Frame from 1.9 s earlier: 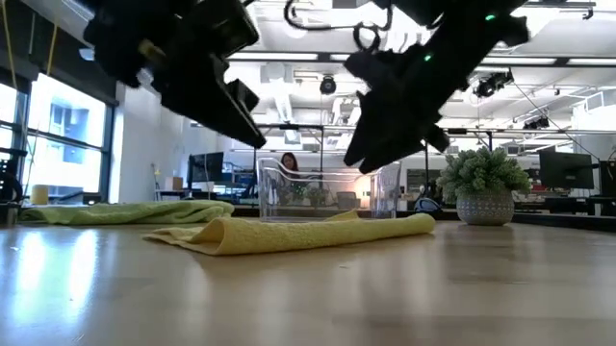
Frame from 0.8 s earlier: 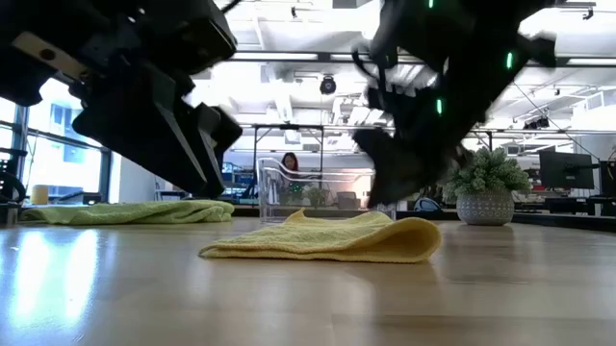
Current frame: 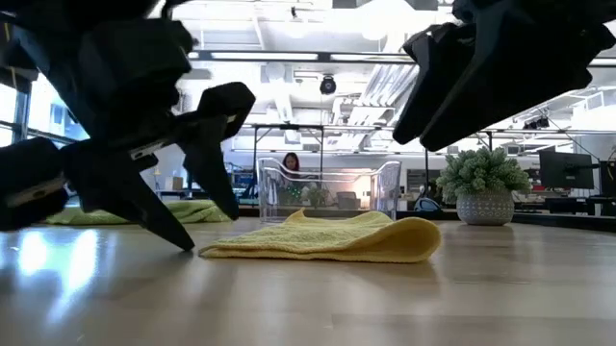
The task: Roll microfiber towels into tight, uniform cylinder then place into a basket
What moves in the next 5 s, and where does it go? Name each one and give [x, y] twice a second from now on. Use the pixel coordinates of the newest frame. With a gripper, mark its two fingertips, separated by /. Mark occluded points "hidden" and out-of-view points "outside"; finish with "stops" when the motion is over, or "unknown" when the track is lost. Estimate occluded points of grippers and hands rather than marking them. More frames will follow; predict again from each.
yellow microfiber towel: [327, 239] [337, 239] [349, 239] [349, 239] [347, 239] [341, 238] [329, 233] [319, 224] [331, 234] stops
left gripper: [190, 250]/[235, 219] [214, 254]/[259, 216] [229, 257]/[271, 221] [232, 257]/[267, 228] [235, 256]/[260, 235] [236, 250]/[247, 233] [231, 213]/[253, 198] [235, 155]/[256, 145] [240, 171]/[260, 165] [258, 213]/[271, 209] [269, 238]/[279, 235]
right gripper: [427, 150]/[398, 142] [475, 214]/[429, 196] [477, 241]/[430, 214] [467, 255]/[429, 230] [451, 263]/[427, 242] [420, 252]/[420, 237] [400, 234]/[401, 223] [384, 216]/[382, 209] [397, 233]/[392, 226] stops

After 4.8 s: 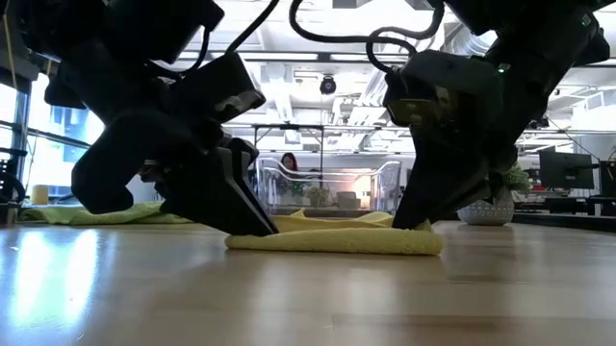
yellow microfiber towel: [334, 235] [336, 235] [338, 235] [340, 235] [343, 235] [346, 235] [350, 234] [351, 234] [332, 231] [330, 234] [340, 235]
left gripper: [269, 238]/[278, 235] [271, 238]/[280, 235] [273, 238]/[282, 235] [273, 238]/[284, 234] [269, 238]/[283, 230] [265, 238]/[283, 227] [266, 243]/[286, 228] [267, 245]/[281, 230] [224, 226]/[253, 216] [231, 227]/[248, 218] [255, 235]/[257, 227]
right gripper: [398, 234]/[393, 227] [401, 232]/[390, 222] [404, 231]/[387, 217] [413, 256]/[397, 232] [414, 253]/[406, 235] [415, 250]/[414, 237] [414, 250]/[415, 237] [410, 250]/[412, 237] [410, 242]/[412, 229] [400, 245]/[402, 233] [407, 241]/[408, 230]

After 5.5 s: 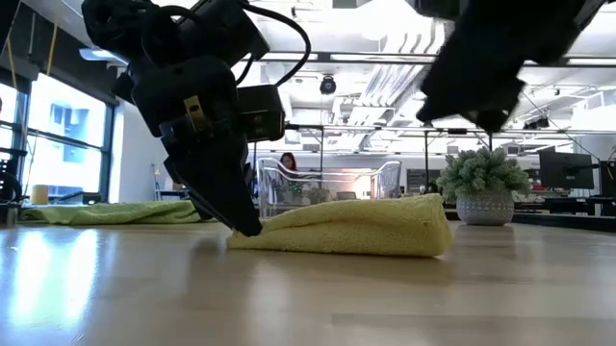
left gripper: [255, 235]/[257, 227] [255, 235]/[257, 227] [266, 235]/[269, 227] [266, 235]/[269, 226] [264, 176]/[281, 168] [268, 192]/[296, 177] [282, 229]/[295, 214] [286, 239]/[288, 228] [283, 236]/[281, 227] [280, 235]/[278, 227] [277, 235]/[275, 227]
right gripper: [421, 120]/[429, 118] [393, 170]/[387, 161] [418, 227]/[404, 211] [436, 250]/[427, 227] [440, 252]/[432, 229] [441, 251]/[433, 228] [447, 246]/[439, 223] [425, 189]/[418, 175] [410, 214]/[402, 198] [406, 234]/[393, 216] [400, 231]/[388, 210]

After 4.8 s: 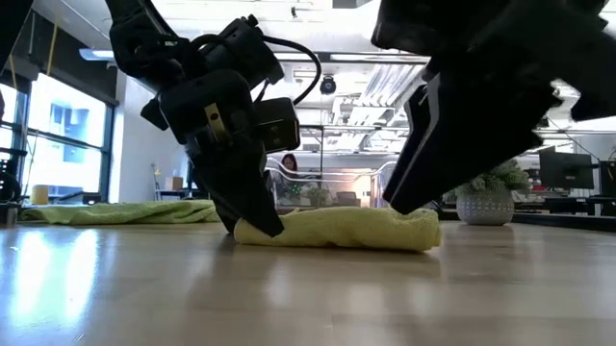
yellow microfiber towel: [339, 229] [337, 232] [329, 231] [322, 230] [321, 226] [324, 220] [316, 221] [310, 224] stops
left gripper: [277, 235]/[275, 227] [277, 235]/[275, 227] [244, 219]/[252, 214] [211, 203]/[228, 202] [208, 183]/[229, 181] [237, 172]/[256, 168] [274, 210]/[282, 202] [258, 231]/[261, 222] stops
right gripper: [400, 213]/[385, 199] [400, 257]/[393, 226] [394, 252]/[391, 229] [388, 248]/[389, 231] [384, 241]/[384, 230] [376, 231]/[374, 223] [362, 218]/[360, 211] [359, 209]/[355, 202] [366, 201]/[360, 194] [368, 192]/[359, 184] [357, 216]/[367, 185]

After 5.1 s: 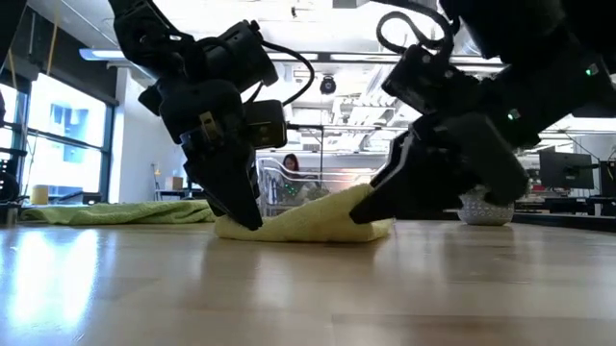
yellow microfiber towel: [310, 219] [318, 226] [320, 226] [307, 224] [298, 223] [297, 222] [301, 224] [308, 225] [312, 219] [312, 220] [315, 224]
left gripper: [257, 230]/[259, 222] [268, 187]/[273, 184] [273, 209]/[289, 200] [257, 224]/[266, 214] [246, 231]/[251, 221] [245, 230]/[249, 220] [253, 228]/[257, 219] [269, 215]/[272, 208] [277, 180]/[288, 176] [257, 191]/[282, 187] [261, 219]/[282, 205]
right gripper: [354, 222]/[369, 186] [371, 236]/[370, 227] [371, 235]/[370, 227] [383, 236]/[376, 223] [375, 178]/[369, 161] [342, 126]/[340, 111] [343, 204]/[338, 189] [368, 249]/[368, 224] [363, 247]/[366, 228] [360, 245]/[365, 227] [361, 241]/[365, 223]

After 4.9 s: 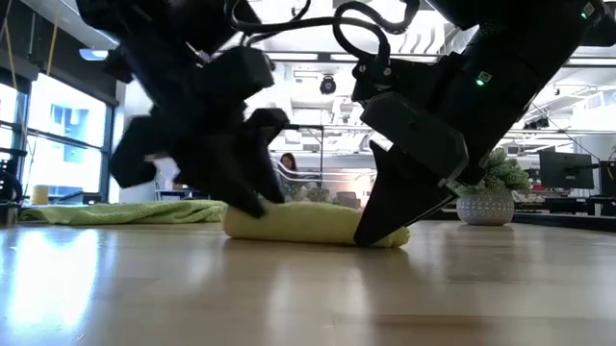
yellow microfiber towel: [314, 224] [319, 223] [324, 222] [325, 222] [325, 223] [315, 221] [337, 220] [353, 225] [354, 225] [347, 215] [345, 212]
left gripper: [261, 217]/[283, 204] [263, 226]/[277, 212] [266, 235]/[272, 219] [266, 234]/[270, 218] [258, 214]/[268, 198] [232, 176]/[257, 173] [254, 185]/[273, 181] [299, 211]/[313, 200] [291, 236]/[301, 221] [288, 233]/[290, 223] [284, 230]/[283, 220]
right gripper: [360, 245]/[365, 227] [364, 226]/[364, 208] [369, 207]/[364, 188] [370, 239]/[367, 215] [369, 244]/[370, 226] [359, 242]/[362, 226] [382, 236]/[383, 224] [396, 232]/[396, 222] [396, 225]/[396, 215] [398, 190]/[398, 182] [387, 121]/[385, 113]

